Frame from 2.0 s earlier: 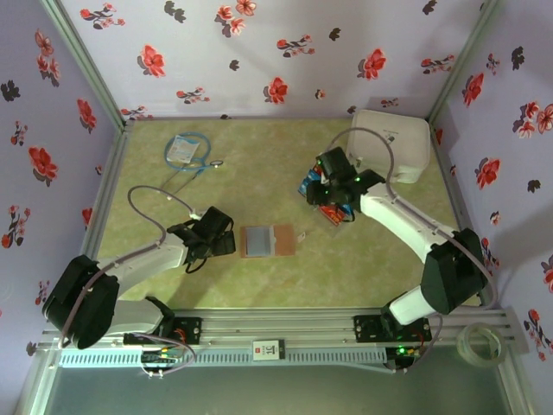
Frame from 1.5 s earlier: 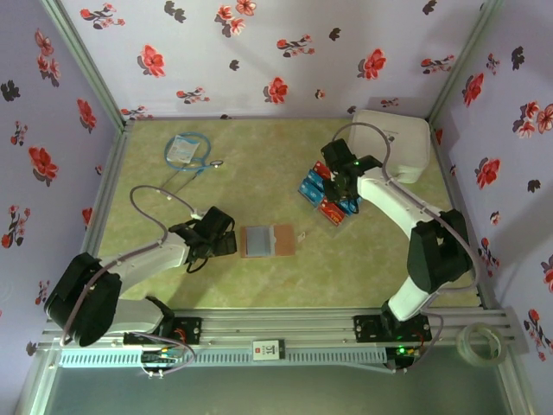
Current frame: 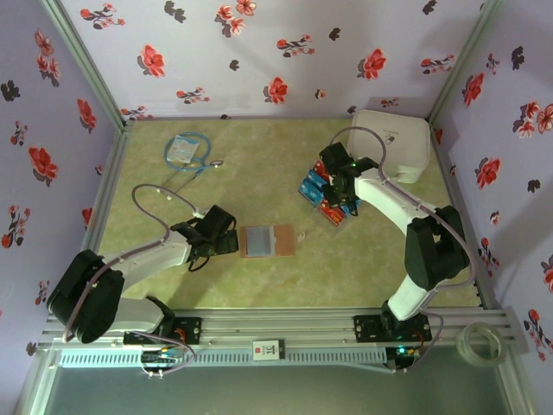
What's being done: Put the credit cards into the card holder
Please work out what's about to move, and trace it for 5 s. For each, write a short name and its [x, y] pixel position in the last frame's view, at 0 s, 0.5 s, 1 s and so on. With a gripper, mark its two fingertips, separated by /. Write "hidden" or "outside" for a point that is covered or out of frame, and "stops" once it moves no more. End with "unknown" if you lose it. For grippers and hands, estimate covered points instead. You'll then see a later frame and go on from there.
blue credit card: [340, 207] [344, 202] [335, 179] [311, 203] [298, 217] [288, 228] [287, 232] [286, 235] [284, 235] [280, 233] [275, 230]
robot's left gripper: [199, 245]/[230, 240] [200, 244]/[230, 240] [201, 242]/[231, 239] [202, 241]/[232, 238] [209, 242]/[239, 242] [217, 242]/[248, 243] stops
robot's right gripper: [338, 199]/[341, 198] [341, 197]/[341, 197] [340, 181]/[340, 181] [315, 198]/[315, 198] [295, 221]/[295, 221] [292, 224]/[292, 224] [290, 227]/[290, 227] [290, 232]/[290, 232] [290, 231]/[290, 231] [285, 228]/[285, 228] [281, 225]/[281, 225]

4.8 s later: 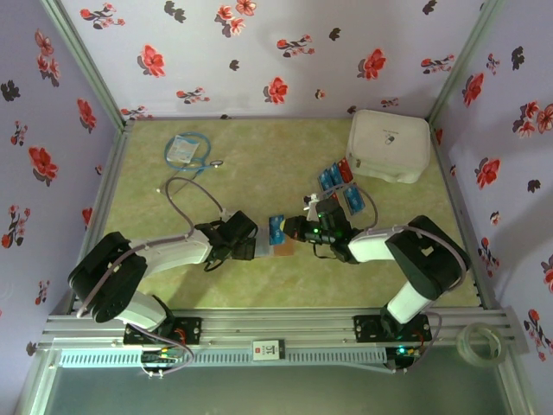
blue credit card: [276, 230] [274, 229] [273, 231] [272, 233] [271, 235] [270, 237] stops
robot's right gripper: [282, 226]/[282, 226] [279, 225]/[279, 225] [278, 228]/[278, 228] [276, 228]/[276, 228] [277, 231]/[277, 231] [277, 234]/[277, 234] [275, 235]/[275, 235] [276, 238]/[276, 238] [274, 237]/[274, 237] [267, 234]/[272, 237] [263, 230]/[274, 233]

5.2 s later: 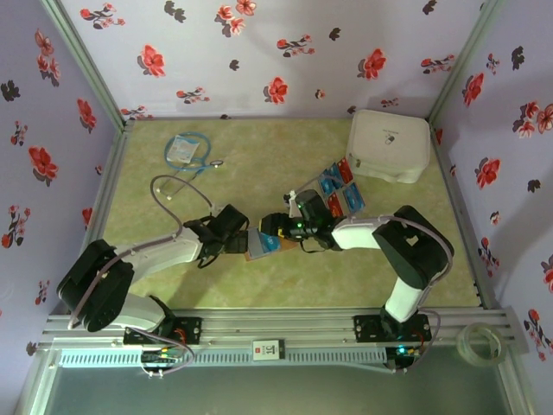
blue credit card: [269, 239] [269, 239] [268, 239] [267, 239] [263, 241] [257, 243] stops
robot's left gripper: [208, 238]/[239, 239] [207, 241]/[237, 241] [202, 246]/[233, 246] [203, 246]/[234, 246] [204, 245]/[234, 246] [204, 245]/[234, 246] [204, 245]/[234, 246] [200, 243]/[231, 242] [191, 238]/[222, 234] [194, 237]/[225, 233] [196, 240]/[226, 235]
robot's right gripper: [261, 227]/[275, 230] [271, 224]/[284, 225] [282, 230]/[282, 230] [279, 233]/[279, 233] [273, 236]/[273, 236] [266, 238]/[266, 238] [259, 238]/[259, 238] [257, 235]/[259, 235] [273, 224]/[286, 224] [289, 223]/[304, 222] [291, 228]/[304, 227]

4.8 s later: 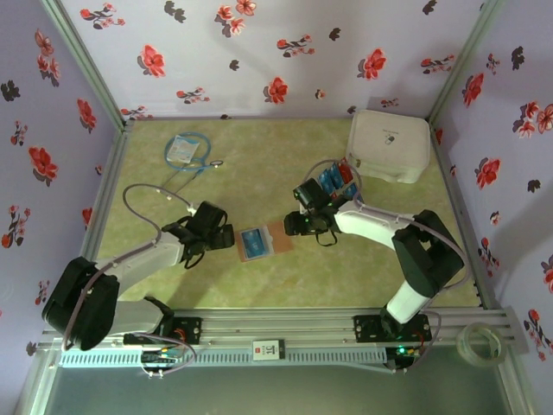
tan leather card holder: [264, 241] [264, 241] [264, 241] [264, 241] [264, 242] [264, 242] [270, 240] [274, 238] [275, 238] [274, 238] [270, 236]
robot's left gripper: [195, 238]/[226, 233] [198, 239]/[227, 235] [199, 239]/[228, 235] [213, 235]/[241, 230] [231, 236]/[258, 234] [236, 235]/[263, 234] [244, 223]/[271, 223] [266, 221]/[292, 219] [268, 228]/[293, 224] [266, 229]/[292, 225] [236, 209]/[261, 200]
robot's right gripper: [290, 227]/[305, 226] [293, 229]/[303, 228] [296, 228]/[301, 228] [298, 228]/[298, 228] [300, 233]/[300, 233] [298, 232]/[298, 232] [297, 232]/[297, 232] [295, 229]/[303, 229] [309, 217]/[320, 219] [310, 217]/[320, 219] [278, 223]/[286, 222]

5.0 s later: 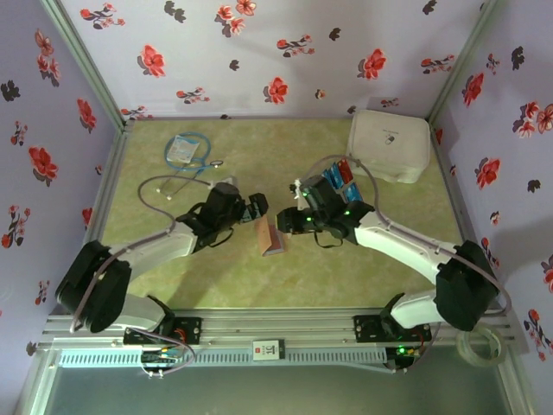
robot's left gripper: [237, 209]/[262, 201] [206, 214]/[231, 202] [206, 221]/[232, 211] [211, 223]/[238, 215] [227, 221]/[255, 220] [234, 222]/[261, 225] stops
robot's right gripper: [279, 223]/[287, 222] [259, 238]/[260, 238] [273, 239]/[273, 239] [275, 244]/[275, 244] [274, 244]/[274, 244] [274, 243]/[274, 243] [274, 243]/[274, 243] [277, 231]/[291, 228] [286, 223]/[315, 219] [292, 229]/[307, 227] [290, 230]/[299, 229]

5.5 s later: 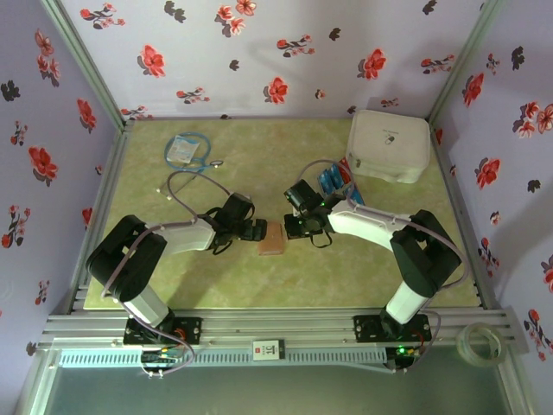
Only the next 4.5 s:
robot's left gripper: [232, 223]/[260, 226] [232, 223]/[260, 226] [232, 223]/[259, 226] [232, 223]/[259, 226] [232, 223]/[259, 226] [232, 223]/[259, 226] [232, 223]/[259, 226] [228, 223]/[256, 225] [213, 205]/[243, 205] [178, 193]/[211, 189]
robot's right gripper: [291, 230]/[294, 230] [281, 227]/[281, 227] [274, 229]/[274, 229] [274, 232]/[274, 232] [273, 232]/[273, 232] [271, 234]/[271, 234] [269, 235]/[270, 235] [264, 235]/[277, 234] [284, 208]/[309, 210] [354, 194]/[385, 203]

